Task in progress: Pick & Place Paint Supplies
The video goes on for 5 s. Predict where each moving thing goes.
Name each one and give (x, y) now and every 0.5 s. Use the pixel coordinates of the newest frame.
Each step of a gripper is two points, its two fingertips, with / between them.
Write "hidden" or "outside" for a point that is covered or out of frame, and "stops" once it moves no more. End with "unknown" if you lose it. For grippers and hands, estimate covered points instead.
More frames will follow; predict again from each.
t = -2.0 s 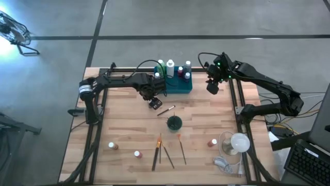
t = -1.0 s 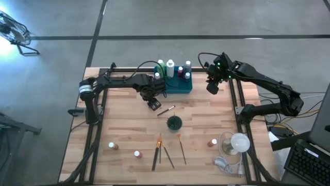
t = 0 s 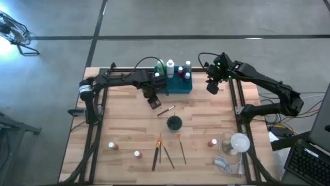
robot's left gripper: (152, 97)/(153, 100) (159, 82)/(160, 85) (163, 73)/(164, 76) (163, 75)/(164, 78) (163, 73)/(165, 76) (162, 75)/(164, 78) stops

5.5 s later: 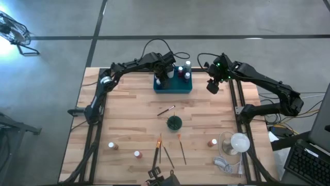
robot's left gripper: (163, 76)/(164, 80) (162, 76)/(164, 80) (162, 73)/(165, 78) (151, 70)/(154, 76) (139, 84)/(143, 90) (119, 109)/(119, 117) (105, 126)/(104, 133) (104, 132)/(104, 139) (105, 134)/(104, 142) (106, 133)/(106, 141) (108, 133)/(107, 141)

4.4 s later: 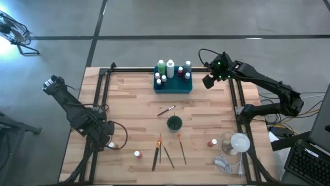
orange paint bottle with white cap: (113, 146) (113, 146) (113, 146) (113, 146) (113, 146) (113, 146) (114, 146) (114, 146) (114, 146) (122, 131) (135, 111)
robot's left gripper: (106, 134)/(105, 142) (108, 133)/(107, 141) (105, 137)/(104, 144) (110, 143)/(109, 149) (109, 144)/(109, 150) (110, 142)/(110, 148) (111, 143)/(111, 149) (113, 144)/(113, 150) (113, 144)/(113, 148) (116, 133)/(116, 137) (131, 107)/(131, 111)
robot's right gripper: (203, 79)/(210, 74) (203, 79)/(210, 74) (202, 79)/(210, 73) (202, 78)/(209, 72) (201, 78)/(209, 72) (201, 78)/(209, 72) (201, 78)/(209, 72) (201, 78)/(209, 72) (201, 78)/(209, 72) (199, 80)/(205, 74) (185, 86)/(188, 78)

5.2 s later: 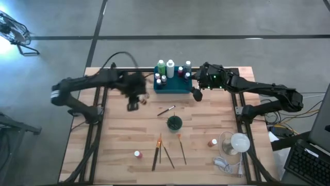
orange paint bottle with white cap: (142, 99) (161, 82) (169, 79) (171, 80) (170, 80) (170, 80) (171, 80) (172, 77) (172, 77) (173, 76) (175, 75)
robot's left gripper: (140, 96)/(140, 100) (158, 77)/(158, 81) (165, 74)/(166, 78) (166, 74)/(167, 78) (165, 77)/(166, 80) (165, 77)/(166, 81) (166, 78)/(167, 82) (166, 78)/(167, 82) (165, 74)/(166, 81) (164, 65)/(166, 74) (168, 62)/(171, 70)
robot's right gripper: (184, 88)/(186, 78) (181, 85)/(184, 74) (176, 84)/(179, 74) (170, 85)/(174, 75) (165, 84)/(168, 75) (165, 83)/(167, 76) (165, 84)/(167, 77) (166, 83)/(167, 79) (167, 79)/(169, 75) (171, 74)/(173, 71) (171, 74)/(173, 71)

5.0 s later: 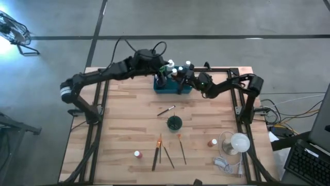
orange paint bottle with white cap: (175, 75) (173, 79) (176, 86) (177, 91) stops
robot's left gripper: (168, 62)/(171, 70) (165, 67)/(168, 74) (162, 67)/(164, 76) (169, 80)/(168, 89) (173, 84)/(172, 92) (174, 86)/(174, 94) stops
robot's right gripper: (171, 74)/(173, 71) (169, 78)/(171, 75) (173, 87)/(174, 84) (174, 92)/(174, 89) (174, 94)/(174, 91) stops

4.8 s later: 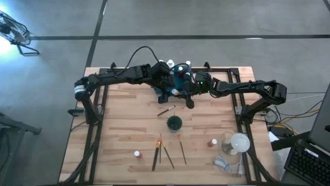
orange paint bottle with white cap: (177, 94) (177, 94) (176, 94) (174, 95) (174, 95) (174, 95) (174, 95) (175, 89) (176, 81) (175, 78) (171, 78)
robot's left gripper: (174, 87)/(174, 95) (174, 87)/(174, 95) (175, 89)/(174, 96) (173, 90)/(172, 97) (171, 90)/(171, 97) (172, 91)/(171, 96) (172, 92)/(172, 96) (171, 86)/(171, 90) (171, 77)/(171, 81) (172, 74)/(172, 77) (167, 74)/(168, 77)
robot's right gripper: (174, 95)/(174, 92) (174, 96)/(174, 92) (172, 96)/(172, 93) (171, 97)/(171, 93) (171, 98)/(170, 94) (170, 98)/(170, 94) (171, 98)/(170, 94) (178, 94)/(179, 86) (193, 82)/(198, 74) (201, 81)/(208, 72) (203, 78)/(210, 70)

